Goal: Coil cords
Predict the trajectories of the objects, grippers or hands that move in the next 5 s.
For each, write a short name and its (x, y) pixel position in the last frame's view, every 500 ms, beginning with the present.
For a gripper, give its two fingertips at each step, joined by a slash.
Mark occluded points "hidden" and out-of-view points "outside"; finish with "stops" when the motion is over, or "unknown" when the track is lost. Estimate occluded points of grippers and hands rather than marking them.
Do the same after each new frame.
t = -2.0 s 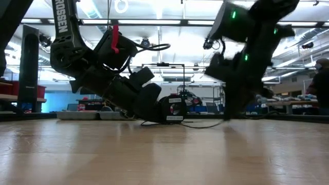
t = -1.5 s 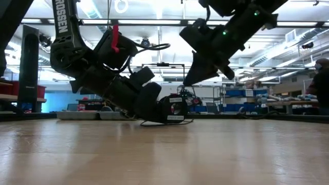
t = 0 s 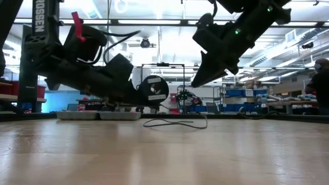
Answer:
black spool with white labels: (154, 90) (154, 87) (154, 96) (155, 104) (155, 109) (155, 109) (154, 109) (154, 109) (156, 108) stops
robot's left gripper: (151, 103)/(151, 103) (152, 102)/(152, 102) (152, 101)/(152, 101) (146, 118)/(146, 118) (148, 123)/(148, 123) (148, 123)/(148, 123) (150, 121)/(150, 121) (150, 121)/(150, 121) (151, 118)/(151, 118) (150, 120)/(152, 120) (144, 118)/(146, 118)
robot's right gripper: (193, 86)/(194, 86) (194, 72)/(194, 72) (180, 78)/(181, 79) (187, 93)/(190, 96) (180, 84)/(180, 84) (167, 99)/(167, 98) (164, 101)/(164, 101) (161, 103)/(161, 103) (163, 106)/(163, 106) (165, 109)/(165, 109) (167, 110)/(167, 110)

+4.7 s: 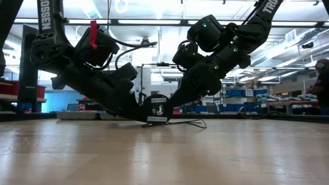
black spool with white labels: (157, 109) (158, 109) (158, 109) (158, 109) (160, 109) (161, 109) (164, 109) stops
robot's left gripper: (150, 121)/(152, 121) (140, 114)/(142, 114) (143, 109)/(144, 109) (146, 107)/(146, 106) (151, 105)/(151, 105) (152, 103)/(152, 103) (157, 103)/(157, 102) (163, 109)/(163, 109) (157, 108)/(157, 107) (156, 111)/(156, 108) (159, 107)/(159, 107)
robot's right gripper: (166, 109)/(166, 109) (167, 110)/(167, 110) (167, 110)/(167, 110) (167, 110)/(167, 110) (166, 109)/(166, 109) (170, 113)/(170, 113) (172, 115)/(172, 115) (174, 118)/(174, 118) (172, 116)/(172, 116) stops

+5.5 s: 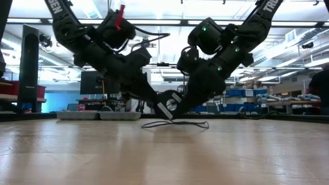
black spool with white labels: (170, 105) (164, 97) (156, 84) (155, 80) (155, 79) (156, 74) (156, 72) (159, 76) (163, 80) (153, 81) (139, 81)
thin black cord: (177, 123) (175, 122) (175, 120) (174, 119) (176, 119) (176, 118) (177, 117) (174, 116) (172, 114) (169, 116) (167, 118)
robot's left gripper: (162, 102)/(162, 102) (155, 97)/(155, 97) (146, 85)/(146, 85) (146, 81)/(146, 81) (146, 81)/(146, 81) (147, 76)/(147, 76) (147, 74)/(147, 74) (147, 85)/(147, 85) (155, 85)/(155, 85) (158, 75)/(158, 75) (133, 79)/(133, 79)
robot's right gripper: (174, 114)/(174, 114) (194, 95)/(195, 96) (200, 82)/(202, 85) (188, 115)/(191, 118) (193, 109)/(196, 112) (196, 115)/(198, 117) (196, 116)/(197, 116) (186, 73)/(186, 73) (152, 81)/(152, 81) (170, 104)/(170, 104) (173, 111)/(176, 111)

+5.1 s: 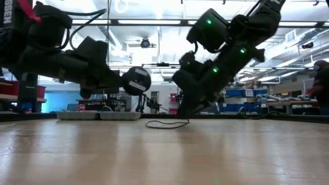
black spool with white labels: (136, 81) (133, 79) (137, 81) (143, 87) (145, 80) (137, 75) (134, 71) (139, 73) (143, 84) (144, 83) (145, 78)
thin black cord: (166, 119) (172, 118) (168, 108) (158, 91) (152, 108) (146, 113) (144, 111) (145, 104) (143, 93) (142, 86) (142, 89)
robot's left gripper: (129, 82)/(129, 82) (125, 81)/(125, 81) (125, 88)/(125, 88) (135, 88)/(135, 88) (139, 81)/(139, 81) (128, 78)/(128, 78) (123, 75)/(123, 75) (131, 79)/(131, 79) (136, 85)/(136, 85) (135, 86)/(135, 86) (137, 81)/(137, 81)
robot's right gripper: (177, 117)/(181, 117) (183, 123)/(184, 123) (176, 84)/(176, 84) (153, 66)/(153, 66) (138, 90)/(139, 90) (155, 111)/(158, 112) (158, 111)/(158, 111) (159, 84)/(159, 84) (149, 68)/(149, 68) (156, 74)/(156, 74) (134, 70)/(135, 71)

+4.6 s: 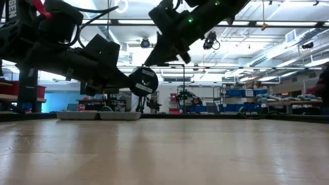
black spool with white labels: (143, 82) (145, 77) (134, 68) (133, 68) (134, 69) (134, 69) (134, 69) (134, 68) (136, 64) (138, 60) (139, 68)
thin black cord: (142, 85) (142, 90) (137, 73) (142, 70) (143, 72) (143, 72) (142, 72) (140, 70) (129, 78) (131, 97) (151, 95)
robot's left gripper: (135, 85)/(135, 85) (137, 79)/(137, 79) (126, 72)/(126, 72) (126, 71)/(126, 71) (126, 72)/(126, 72) (126, 72)/(126, 72) (126, 72)/(126, 72) (127, 71)/(127, 71) (132, 69)/(132, 69) (133, 63)/(133, 63) (130, 70)/(130, 70)
robot's right gripper: (146, 64)/(146, 64) (133, 72)/(135, 74) (141, 88)/(144, 90) (149, 93)/(152, 94) (152, 97)/(155, 97) (148, 93)/(154, 94) (148, 90)/(149, 90) (141, 85)/(141, 85) (122, 90)/(122, 90) (132, 117)/(132, 117) (169, 98)/(169, 98)

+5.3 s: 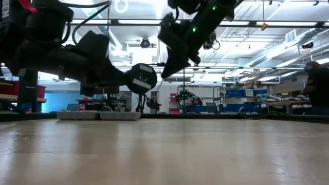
black spool with white labels: (141, 79) (143, 78) (145, 77) (142, 81) (142, 81) (142, 79) (143, 79) (144, 78) (144, 76) (147, 66) (150, 55)
thin black cord: (150, 88) (152, 94) (155, 99) (155, 101) (156, 101) (155, 100) (155, 100) (155, 99) (152, 100) (143, 100) (153, 95)
robot's left gripper: (132, 80)/(132, 80) (131, 85)/(131, 85) (138, 77)/(138, 77) (134, 83)/(134, 83) (133, 83)/(133, 83) (134, 81)/(134, 81) (134, 81)/(134, 81) (135, 79)/(135, 79) (135, 79)/(135, 79) (139, 68)/(139, 68) (142, 59)/(143, 59)
robot's right gripper: (163, 78)/(163, 78) (154, 67)/(154, 67) (138, 63)/(138, 63) (154, 71)/(154, 71) (209, 101)/(209, 101) (201, 93)/(202, 94) (165, 104)/(170, 105) (157, 105)/(162, 106) (154, 114)/(154, 114) (147, 124)/(147, 124) (161, 120)/(161, 120)

